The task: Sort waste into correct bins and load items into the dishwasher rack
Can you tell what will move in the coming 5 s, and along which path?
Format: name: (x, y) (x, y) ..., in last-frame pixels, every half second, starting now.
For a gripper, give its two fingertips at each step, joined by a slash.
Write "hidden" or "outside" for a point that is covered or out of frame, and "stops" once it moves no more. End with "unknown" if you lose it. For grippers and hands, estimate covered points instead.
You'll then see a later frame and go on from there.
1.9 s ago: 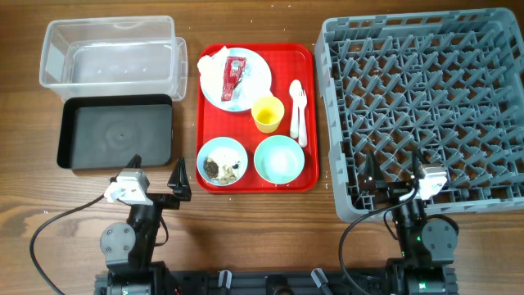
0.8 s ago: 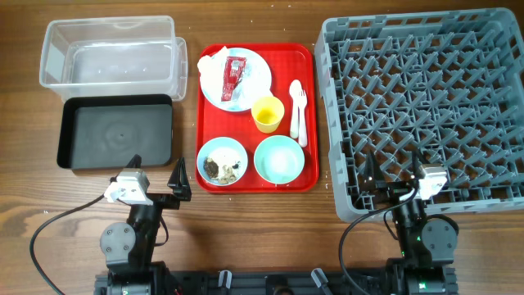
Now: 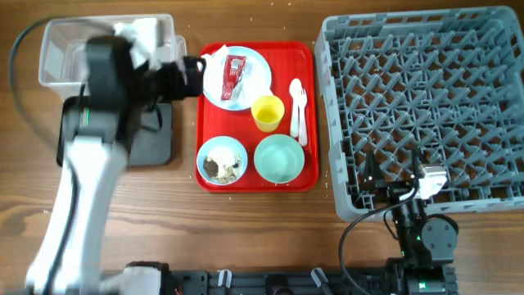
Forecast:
crumpled white napkin: (223, 74) (234, 85) (231, 77) (204, 33) (175, 45) (146, 56) (123, 66) stops
red wrapper: (233, 78) (232, 80) (224, 75) (198, 46) (181, 53) (164, 59) (150, 64) stops
light blue bowl: (222, 161) (222, 161) (222, 161) (222, 161) (222, 161) (222, 161) (221, 160) (219, 155) (169, 137) (128, 109) (148, 111)
rice and food scraps: (222, 166) (222, 166) (222, 166) (222, 166) (222, 166) (222, 166) (222, 166) (220, 161) (166, 145) (127, 141) (119, 140)
robot's left gripper: (162, 66)/(203, 66) (218, 65)/(251, 69) (235, 75)/(235, 75) (158, 13)/(158, 13) (113, 30)/(147, 23) (178, 57)/(207, 54) (238, 138)/(255, 135) (242, 150)/(242, 150) (173, 117)/(173, 117) (121, 97)/(121, 97) (112, 89)/(112, 88)

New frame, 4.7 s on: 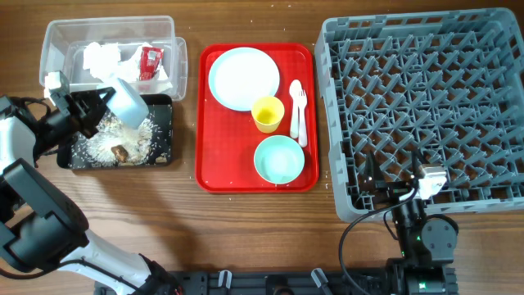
light blue bowl: (125, 102) (163, 117) (200, 131) (230, 143) stops
yellow cup: (268, 114) (268, 114) (268, 114) (268, 114) (268, 114) (268, 114) (268, 114) (268, 114) (265, 111) (276, 90) (277, 66)
robot's left gripper: (115, 90)/(114, 90) (118, 88)/(118, 88) (233, 110)/(233, 110) (242, 142)/(258, 142) (240, 118)/(264, 119) (249, 108)/(273, 108) (255, 110)/(280, 112) (241, 99)/(269, 100) (244, 105)/(256, 106) (256, 71)/(256, 71) (266, 70)/(266, 70)
robot's right gripper: (371, 151)/(412, 148) (371, 151)/(412, 148) (371, 151)/(412, 148) (371, 151)/(412, 148) (371, 151)/(412, 148) (371, 151)/(412, 148) (371, 151)/(412, 148) (371, 150)/(413, 147) (376, 147)/(406, 151) (380, 145)/(410, 144) (363, 94)/(399, 106)

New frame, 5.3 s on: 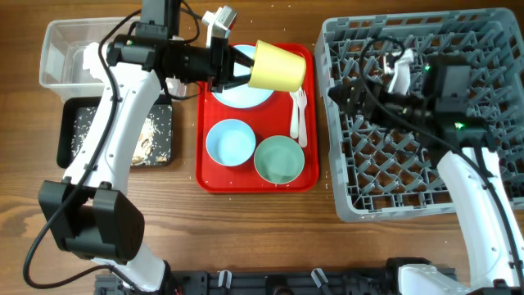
yellow cup: (277, 67) (275, 70) (310, 64) (344, 129) (360, 170) stops
mint green bowl: (279, 160) (279, 160) (279, 160) (279, 160) (279, 160) (279, 160) (279, 160) (286, 143) (330, 81) (373, 37) (354, 57)
robot's left gripper: (266, 72)/(266, 72) (270, 76)/(270, 76) (260, 72)/(260, 68) (202, 75)/(215, 70) (197, 78)/(211, 72) (191, 82)/(206, 76) (192, 93)/(211, 88) (168, 84)/(201, 76) (163, 83)/(205, 73) stops
robot's right gripper: (331, 90)/(354, 98) (282, 88)/(289, 66) (317, 77)/(324, 69) (366, 153)/(391, 162) (349, 158)/(381, 166) (291, 105)/(322, 103) (276, 136)/(303, 132) (296, 156)/(298, 156) (385, 40)/(386, 40) (384, 29)/(384, 29) (329, 55)/(351, 33)

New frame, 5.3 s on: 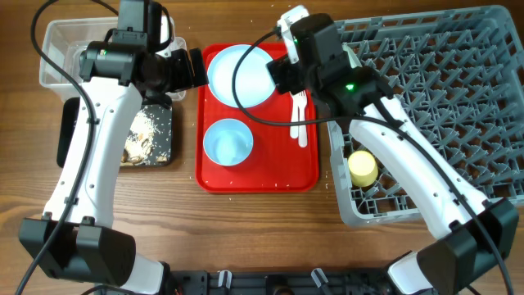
light blue bowl: (228, 143) (228, 140) (280, 117) (365, 92) (382, 98) (393, 102) hidden hidden (358, 126) stops
light blue plate: (242, 76) (242, 76) (242, 76) (242, 76) (242, 76) (242, 76) (242, 76) (242, 76) (241, 75) (281, 71) (424, 33)
robot's right gripper: (275, 66)/(312, 46) (247, 133)/(255, 134) (259, 134)/(259, 134) (430, 104)/(431, 104) (399, 94)/(399, 94) (395, 92)/(396, 92) (351, 104)/(379, 81) (244, 70)/(271, 71) (262, 95)/(272, 98) (307, 47)/(308, 47) (448, 28)/(448, 28)

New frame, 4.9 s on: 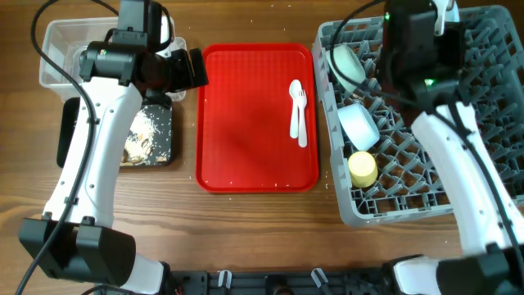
light blue plate: (438, 29) (393, 49) stops
white plastic spoon: (295, 107) (295, 107) (295, 107) (292, 107) (288, 107) (303, 109) (382, 113) (398, 138) (398, 138) (398, 138) hidden
white plastic fork: (302, 117) (302, 117) (302, 117) (303, 118) (303, 119) (302, 119) (304, 119) (305, 119) (305, 119) (301, 119) (317, 120)
robot's right gripper: (457, 28)/(457, 28) (386, 36)/(427, 20) (285, 57)/(318, 59) (273, 104)/(298, 107) (286, 110)/(291, 112) (286, 111)/(289, 111) (396, 83)/(400, 85) (393, 96)/(414, 106) (273, 96)/(305, 92) (282, 123)/(305, 121) (291, 102)/(294, 102)

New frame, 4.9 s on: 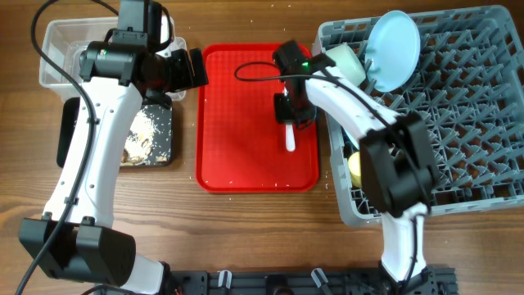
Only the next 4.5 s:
white plastic fork: (289, 121) (429, 114) (402, 135) stops
robot's left gripper: (163, 83)/(205, 73) (163, 83)/(205, 73) (163, 83)/(205, 73) (163, 83)/(205, 73) (163, 83)/(204, 73) (163, 83)/(204, 73) (182, 27)/(226, 24) (149, 116)/(194, 126) (154, 152)/(197, 163) (155, 152)/(197, 163)
robot's right gripper: (288, 120)/(290, 120) (437, 100)/(439, 101) (400, 102)/(426, 113) (422, 117)/(475, 125) (373, 147)/(416, 143) (372, 150)/(413, 148) stops

